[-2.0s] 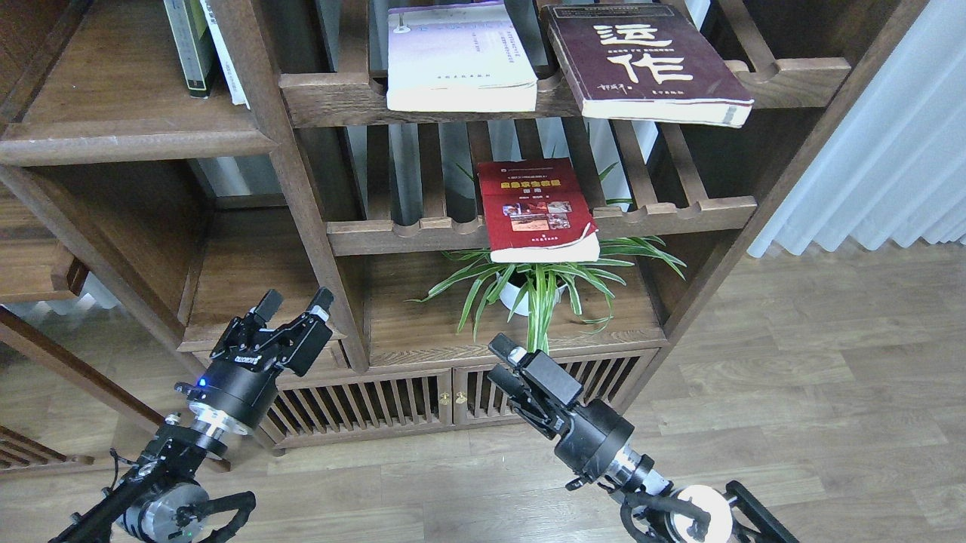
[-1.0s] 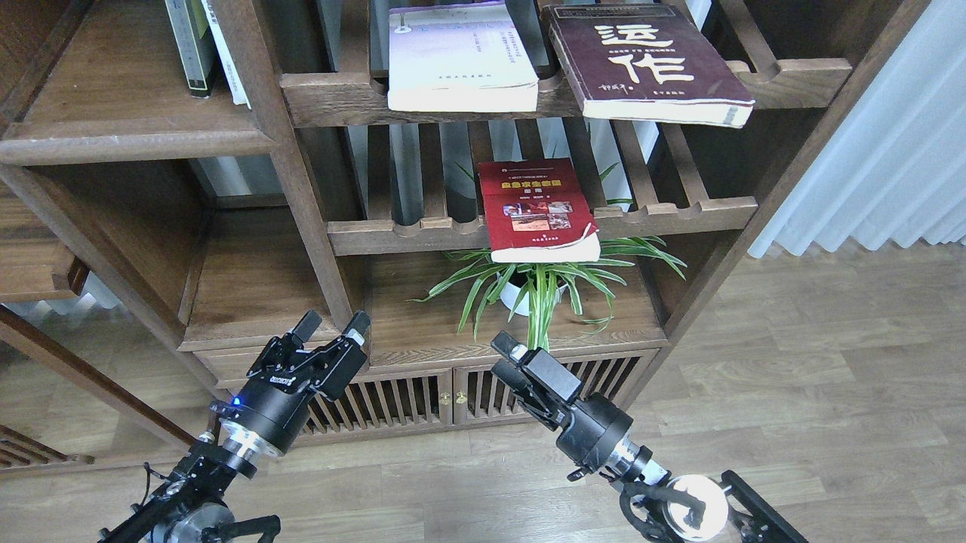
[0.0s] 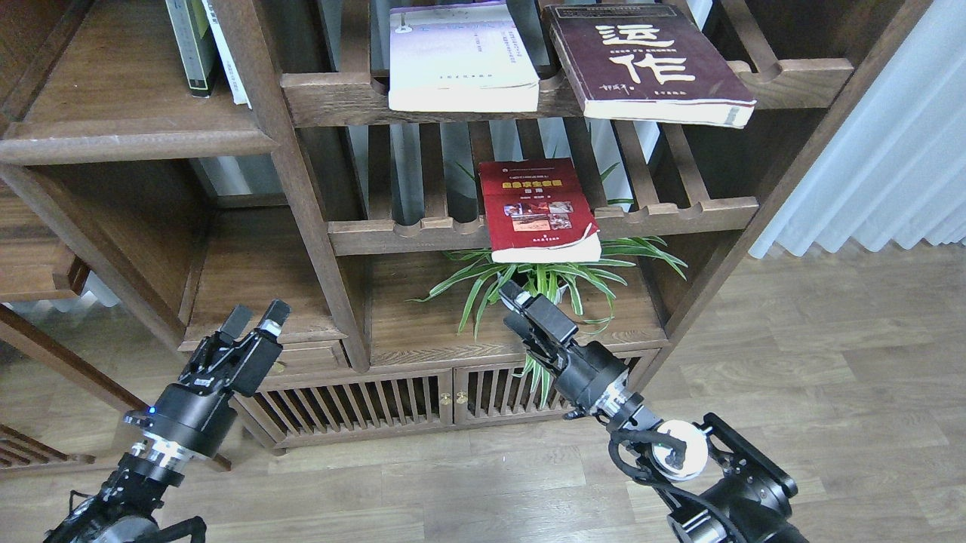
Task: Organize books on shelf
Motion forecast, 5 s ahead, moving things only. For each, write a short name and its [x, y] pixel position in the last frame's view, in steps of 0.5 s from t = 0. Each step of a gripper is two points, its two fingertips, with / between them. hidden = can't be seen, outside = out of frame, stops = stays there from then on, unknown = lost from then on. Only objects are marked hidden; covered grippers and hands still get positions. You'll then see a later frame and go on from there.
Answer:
red book: [537, 210] [537, 209] [539, 201] [539, 205] [539, 205] [537, 201] [525, 220] [467, 307] [438, 380] [417, 420] [418, 427]
robot's left gripper: [243, 278]/[300, 320] [163, 288]/[235, 319] [144, 283]/[219, 313] [140, 284]/[216, 314] [145, 288]/[220, 317] [148, 286]/[223, 315] [153, 288]/[227, 317] [207, 311]/[273, 344] [274, 367]/[334, 398] [323, 379]/[379, 413] [376, 388]/[417, 414]
robot's right gripper: [527, 277]/[479, 319] [552, 257]/[503, 286] [547, 235]/[496, 264] [526, 231]/[477, 267] [553, 219]/[510, 241] [550, 208]/[532, 215] [536, 234]/[534, 235] [476, 333]/[474, 334] [454, 401]/[451, 403] [435, 438]/[433, 441] [430, 446]/[428, 449]

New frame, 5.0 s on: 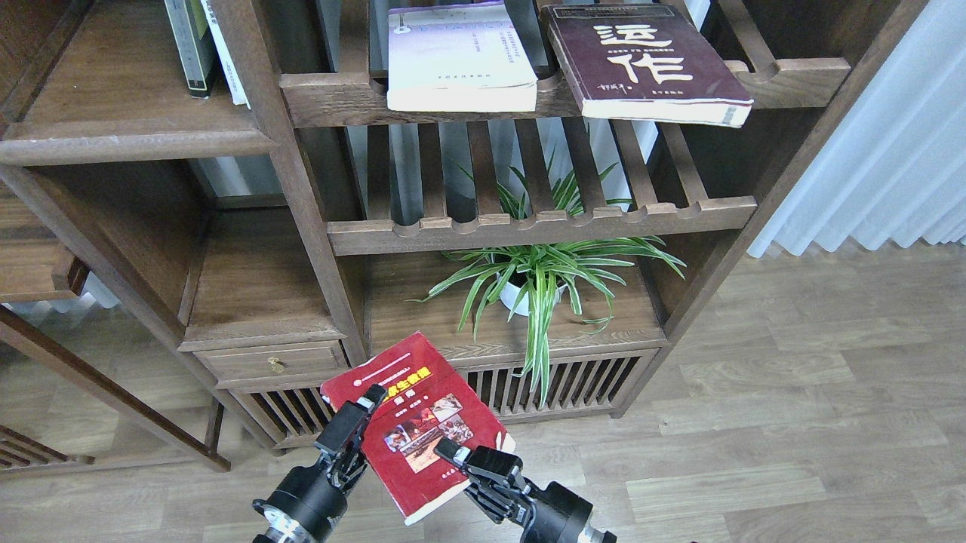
red book: [417, 427] [427, 430] [421, 431] [338, 364] [296, 338] [257, 326] [264, 420] [223, 451] [149, 377] [122, 308] [107, 253]
robot's left gripper: [370, 389]/[415, 416] [406, 398]/[414, 403] [398, 400]/[400, 401] [322, 333]/[325, 335] [279, 284]/[281, 286] [253, 311]/[256, 314] [270, 386]/[273, 389] [196, 422]/[200, 424] [126, 357]/[130, 358] [106, 284]/[111, 286] [77, 230]/[82, 232]
robot's right gripper: [431, 445]/[429, 448] [429, 452]/[426, 454] [436, 441]/[421, 460] [454, 433]/[416, 487] [477, 432]/[440, 481] [485, 433]/[448, 480] [497, 433]/[459, 477] [496, 433]/[459, 477] [497, 436]/[460, 480] [502, 438]/[466, 481] [505, 429]/[469, 472]

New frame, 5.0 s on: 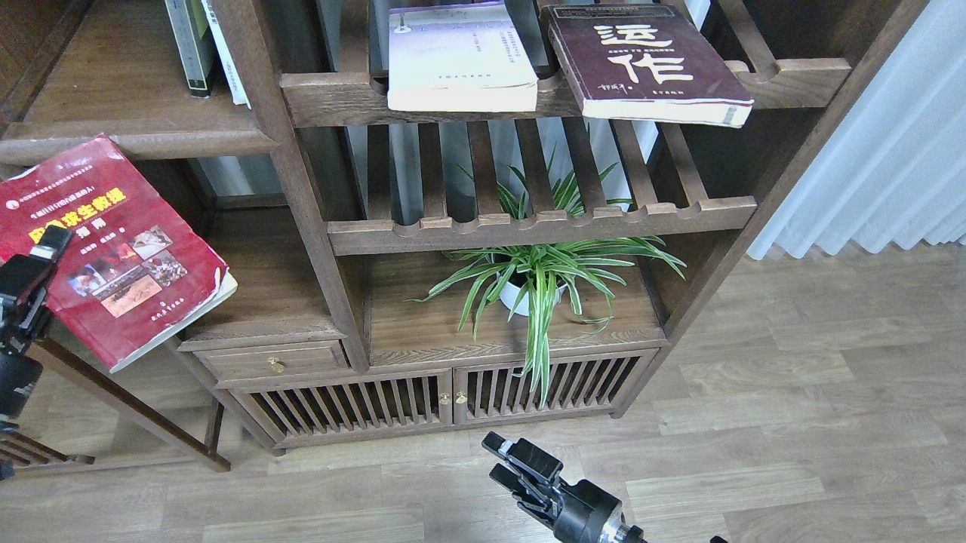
red book: [106, 250] [102, 151] [71, 103] [45, 50] [31, 8] [44, 0] hidden hidden [139, 3] [155, 11] [158, 39]
robot's left gripper: [75, 224]/[80, 226] [58, 110]/[64, 113] [13, 64]/[19, 68] outside outside outside outside outside outside outside outside
robot's right gripper: [506, 428]/[470, 471] [510, 423]/[475, 466] [509, 414]/[474, 456] [509, 411]/[474, 453] [509, 408]/[473, 449] [524, 349]/[483, 384] [525, 314]/[479, 344] [532, 293]/[484, 321] [533, 289]/[485, 316] stops

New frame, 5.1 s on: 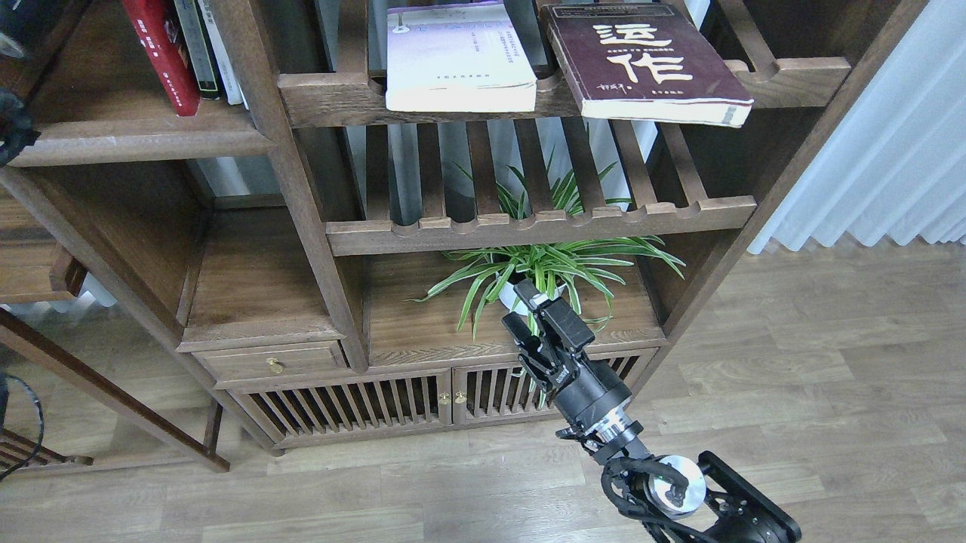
maroon book with large white characters: [648, 63] [648, 63] [648, 63] [648, 63] [648, 63] [648, 63] [648, 61] [655, 51] [655, 48] [656, 58] [663, 106]
robot's left gripper: outside outside [40, 59]/[131, 130] [170, 121]/[237, 186] [218, 187]/[279, 244] [205, 192]/[267, 247] [189, 193]/[254, 246] [181, 197]/[245, 249] [178, 202]/[242, 253] [178, 205]/[242, 255] [184, 231]/[251, 273]
robot's right gripper: [535, 282]/[487, 309] [554, 272]/[505, 293] [548, 251]/[496, 274] [635, 184]/[583, 198] [694, 141]/[631, 160] [684, 80]/[614, 109] [697, 62]/[628, 88] [711, 51]/[643, 74] [699, 53]/[646, 71] [664, 67]/[662, 68] [655, 180]/[655, 180]

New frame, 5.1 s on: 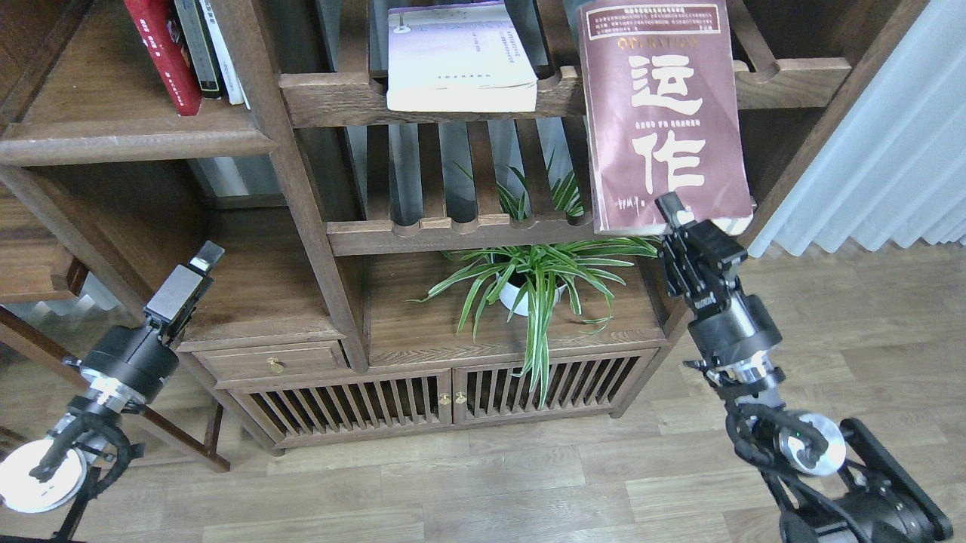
red book: [162, 42] [162, 42] [162, 42] [162, 42] [162, 42] [162, 42] [162, 42] [178, 41] stops
maroon book with large white characters: [664, 115] [568, 353] [463, 397] [434, 418] [423, 437] [388, 417] [218, 279] [86, 128] [36, 46] [51, 6] [77, 4]
robot's left gripper: [192, 246]/[258, 285] [300, 355]/[356, 386] [341, 374]/[396, 397] [361, 383]/[403, 400] [380, 392]/[392, 398] [341, 370]/[342, 370] [185, 208]/[185, 209] outside outside outside outside
robot's right gripper: [657, 220]/[657, 220] [585, 376]/[584, 376] [474, 427]/[473, 428] [450, 453]/[449, 454] [446, 472]/[446, 473] [471, 427]/[429, 488] [495, 413]/[458, 471] [502, 405]/[464, 461] [505, 398]/[466, 454] [502, 393]/[463, 449] [516, 373]/[474, 423]

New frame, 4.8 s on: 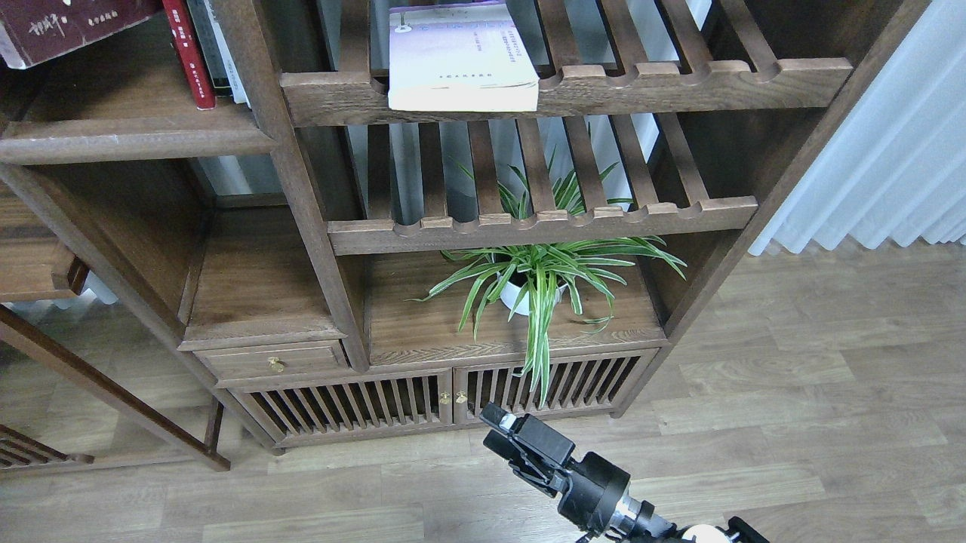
maroon book with large white characters: [63, 3] [99, 6] [106, 4] [109, 4] [100, 0] [105, 0] [113, 22] [121, 44] stops
robot's left gripper: outside outside outside outside outside outside outside outside outside outside outside/[80, 23]
robot's right gripper: [509, 383]/[468, 436] [514, 351]/[470, 401] [519, 284]/[470, 330] [554, 254]/[501, 291] [563, 249]/[510, 284] [572, 243]/[518, 276] [576, 240]/[522, 272] [576, 233]/[522, 265] [589, 221]/[533, 251] [597, 209]/[539, 239] [574, 198]/[516, 236]

